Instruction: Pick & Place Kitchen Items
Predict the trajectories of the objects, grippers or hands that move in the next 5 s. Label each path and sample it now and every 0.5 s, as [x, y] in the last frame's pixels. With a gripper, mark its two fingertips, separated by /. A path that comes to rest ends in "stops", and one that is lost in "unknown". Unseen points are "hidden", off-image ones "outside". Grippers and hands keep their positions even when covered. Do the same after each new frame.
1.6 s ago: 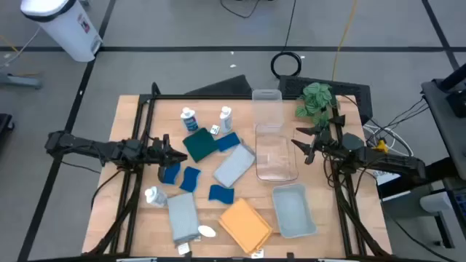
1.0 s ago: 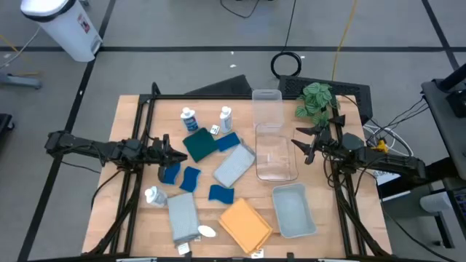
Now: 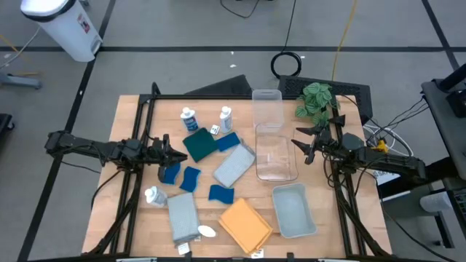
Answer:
robot's left gripper: [188, 157]/[188, 159] [188, 157]/[188, 159] [188, 157]/[188, 159] [188, 157]/[188, 159] [188, 157]/[188, 159] [188, 152]/[188, 154] [187, 147]/[187, 150] [184, 135]/[184, 137] [178, 125]/[180, 128] [174, 121]/[183, 130] [179, 120]/[187, 128]

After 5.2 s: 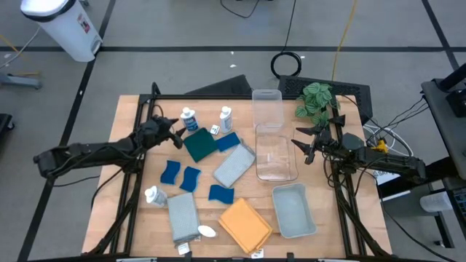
white bottle with blue label: [189, 120] [189, 120] [189, 120] [190, 120] [191, 110] [203, 108] [215, 108] [228, 113] [232, 116] stops
robot's left gripper: [180, 120]/[188, 128] [185, 120]/[192, 128] [191, 117]/[197, 126] [192, 120]/[195, 124] [194, 110]/[197, 114] [204, 99]/[207, 104] [221, 109]/[222, 114] [232, 111]/[233, 117] [235, 117]/[236, 122] stops
robot's right gripper: [292, 140]/[295, 130] [292, 140]/[295, 130] [292, 140]/[295, 130] [292, 140]/[295, 130] [292, 140]/[295, 130] [292, 140]/[295, 130] [295, 135]/[296, 128] [303, 119]/[305, 114] [268, 112]/[272, 102] [232, 111]/[235, 100] [229, 110]/[230, 105]

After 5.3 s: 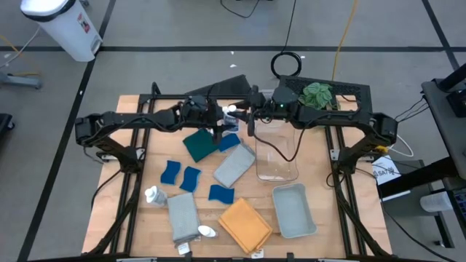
white bottle with blue label: [231, 119] [251, 99] [273, 92] [279, 93] stops
robot's left gripper: [233, 118]/[235, 126] [226, 103]/[231, 120] [226, 103]/[231, 121] [226, 103]/[232, 121] [226, 103]/[232, 121] [226, 103]/[232, 121] [224, 103]/[230, 121] [213, 117]/[220, 132] [217, 119]/[225, 133] [225, 115]/[234, 128] [220, 115]/[230, 127]
robot's right gripper: [230, 110]/[230, 106] [248, 89]/[249, 86] [270, 81]/[273, 79] [273, 81]/[276, 79] [275, 81]/[278, 80] [275, 82]/[282, 79] [274, 80]/[284, 76] [270, 89]/[280, 81] [268, 92]/[277, 84] [267, 94]/[275, 86] [266, 97]/[275, 90]

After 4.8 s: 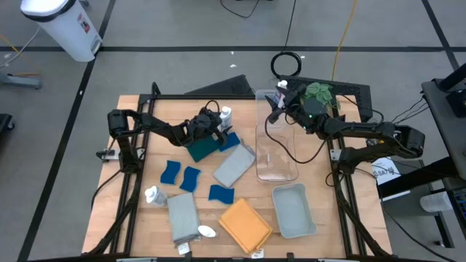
white bottle with pale label: [226, 119] [226, 119] [226, 119] [226, 119] [225, 118] [224, 117] [225, 119] [233, 121] [237, 127] [237, 130] [237, 131]
robot's left gripper: [222, 114]/[231, 127] [219, 116]/[229, 127] [223, 117]/[232, 129] [225, 114]/[233, 128] [225, 115]/[231, 124] [226, 117]/[229, 122] [227, 121]/[230, 125] [238, 121]/[239, 126] [242, 130]/[242, 136] stops
robot's right gripper: [266, 96]/[275, 88] [266, 98]/[275, 90] [264, 99]/[273, 91] [258, 108]/[264, 98] [258, 106]/[264, 95] [259, 103]/[266, 92] [261, 98]/[268, 89] [256, 107]/[260, 96] [244, 119]/[245, 108] [235, 125]/[235, 115] [235, 123]/[235, 119]

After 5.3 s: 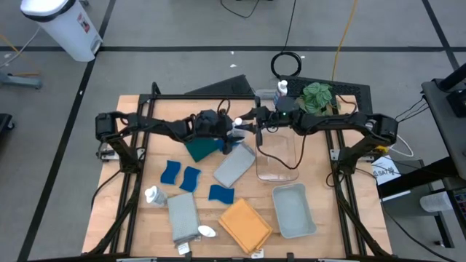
white bottle with pale label: [237, 132] [244, 122] [250, 113] [256, 105] [260, 99] [265, 93] stops
robot's right gripper: [236, 123]/[236, 119] [244, 110]/[245, 106] [257, 99]/[258, 95] [260, 94]/[263, 91] [265, 88]/[268, 85] [266, 84]/[269, 82] [267, 83]/[270, 81] [268, 83]/[271, 81] [268, 85]/[271, 83] [266, 86]/[269, 83] [265, 86]/[269, 83]

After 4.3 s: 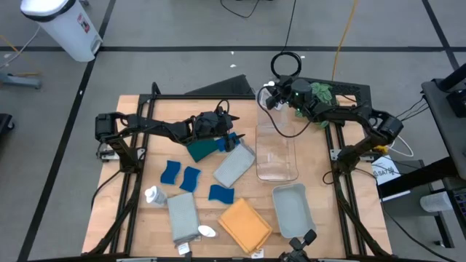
robot's left gripper: [239, 119]/[244, 134] [239, 118]/[245, 134] [239, 118]/[245, 134] [239, 119]/[244, 134] [209, 134]/[211, 153] [158, 161]/[168, 172] [142, 181]/[158, 190] [141, 187]/[158, 194] [145, 188]/[162, 196] [146, 194]/[158, 198] [148, 194]/[155, 197]
robot's right gripper: [268, 85]/[271, 83] [266, 86]/[269, 83] [265, 87]/[269, 84] [264, 88]/[273, 80] [267, 89]/[276, 81] [267, 86]/[275, 78] [262, 90]/[271, 81] [258, 94]/[266, 84] [259, 93]/[266, 83] stops

